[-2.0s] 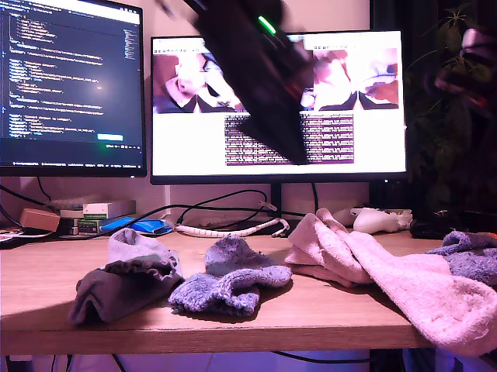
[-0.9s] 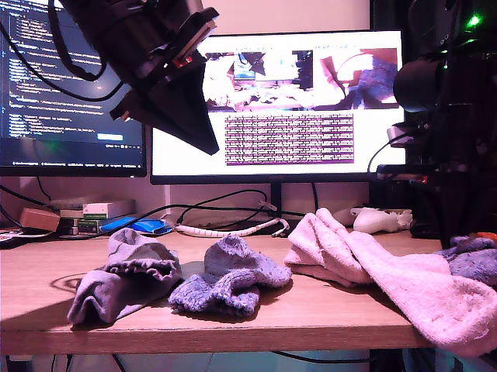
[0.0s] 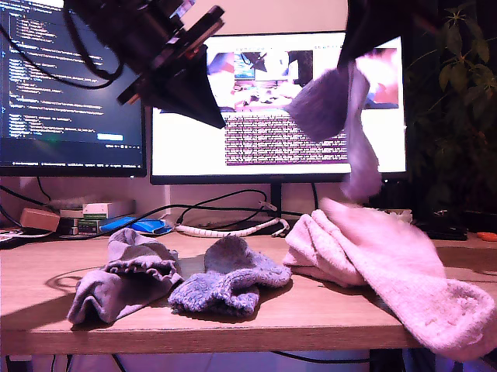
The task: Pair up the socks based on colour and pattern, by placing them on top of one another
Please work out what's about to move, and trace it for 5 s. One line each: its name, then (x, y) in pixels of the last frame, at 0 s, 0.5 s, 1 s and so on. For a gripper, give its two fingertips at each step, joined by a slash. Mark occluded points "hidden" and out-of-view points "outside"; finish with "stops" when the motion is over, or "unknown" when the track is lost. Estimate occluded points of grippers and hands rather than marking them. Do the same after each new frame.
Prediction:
purple speckled sock: (342, 124) (325, 115) (319, 108) (313, 104) (308, 103) (298, 106) (271, 122) (244, 138) (231, 166) (227, 201) (222, 236)
pink fluffy sock: (408, 277) (412, 290) stops
left gripper: (220, 129)/(224, 125) (259, 98)/(271, 92) (272, 84)/(281, 78) (279, 85)/(285, 79) (274, 107)/(280, 102) (265, 118)/(270, 114) (233, 85)/(240, 79) (201, 51)/(210, 44) (191, 74)/(200, 66) (194, 134)/(203, 127) (197, 195)/(207, 188)
right gripper: (338, 67)/(343, 66) (325, 53)/(330, 53) (315, 45)/(320, 45) (308, 40)/(314, 40) (306, 37)/(311, 38) (308, 39)/(314, 39) (332, 57)/(338, 58) (356, 76)/(362, 77) (370, 89)/(376, 91) (377, 99)/(383, 101) (384, 109)/(391, 111)

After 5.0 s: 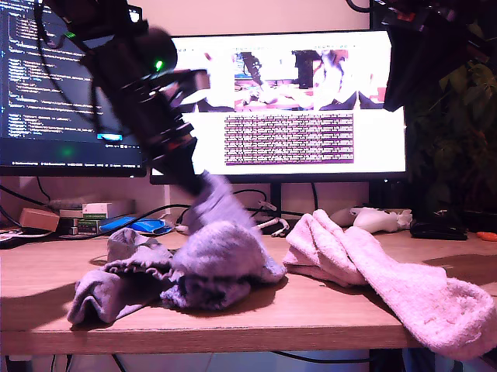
purple speckled sock: (222, 236) (226, 246) (229, 252) stops
pink fluffy sock: (412, 290) (412, 290) (412, 290) (412, 290) (413, 291) (414, 292) (419, 288) (430, 242) (464, 174) (467, 180) (475, 174)
pink fluffy sock: (326, 255) (326, 255) (326, 255) (326, 255) (326, 255) (326, 255) (329, 256) (334, 257) stops
left gripper: (197, 195)/(207, 188) (220, 194)/(229, 189) (237, 195)/(246, 191) (247, 198)/(253, 194) (247, 198)/(253, 194) (247, 198)/(253, 194) (248, 197)/(254, 193) (263, 189)/(274, 183) (290, 186)/(313, 174) (292, 235)/(325, 222) (305, 250)/(342, 232)
right gripper: (384, 109)/(391, 111) (377, 108)/(383, 110) (360, 132)/(369, 134) (330, 192)/(346, 195) (326, 205)/(344, 208) (323, 218)/(343, 221) (334, 221)/(349, 222) (376, 167)/(382, 166) (447, 104)/(454, 102) (461, 105)/(467, 105) (461, 104)/(467, 104)

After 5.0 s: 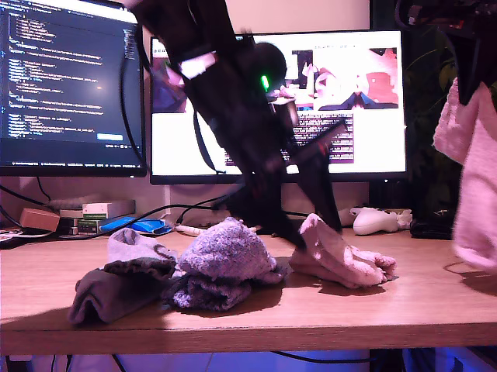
pink fluffy sock: (475, 174) (474, 175) (474, 177) (474, 176) (474, 175) (466, 173) (463, 157) (453, 127) (394, 194) (341, 255) (322, 262)
pink fluffy sock: (338, 257) (340, 256) (269, 110) (313, 188) (356, 265) (362, 279) (362, 279) (362, 279) (363, 282) stops
left gripper: (305, 250)/(342, 232) (334, 236)/(347, 229) (288, 96)/(297, 91) (322, 190)/(340, 178) (355, 284)/(384, 264) (328, 210)/(348, 199) (280, 150)/(288, 146) (200, 165)/(207, 161) (181, 171)/(189, 166) stops
right gripper: (461, 104)/(467, 104) (460, 103)/(466, 103) (463, 105)/(469, 105) (462, 105)/(468, 105) (461, 105)/(468, 105) (450, 105)/(456, 104) (444, 82)/(450, 81) (429, 39)/(436, 37) (362, 120)/(369, 117) (305, 199)/(313, 196) (289, 214)/(299, 214)

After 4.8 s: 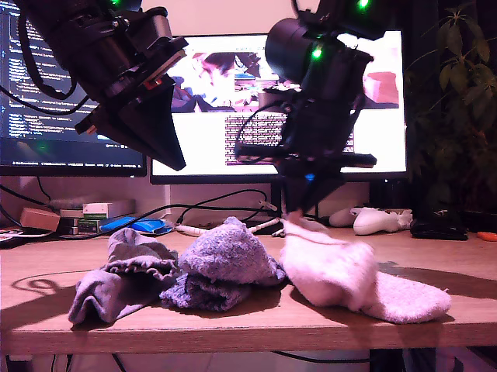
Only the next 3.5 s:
pink fluffy sock: (326, 262) (318, 264) (317, 270) stops
left gripper: (178, 170)/(186, 165) (182, 169)/(189, 164) (183, 168)/(190, 163) (185, 166)/(193, 161) (186, 166)/(194, 160) (174, 159)/(182, 154) (112, 128)/(119, 122) (50, 96)/(56, 90)
right gripper: (290, 216)/(300, 215) (286, 217)/(298, 217) (280, 226)/(304, 225) (299, 190)/(324, 192) (353, 187)/(361, 187) (367, 143)/(374, 145) outside outside

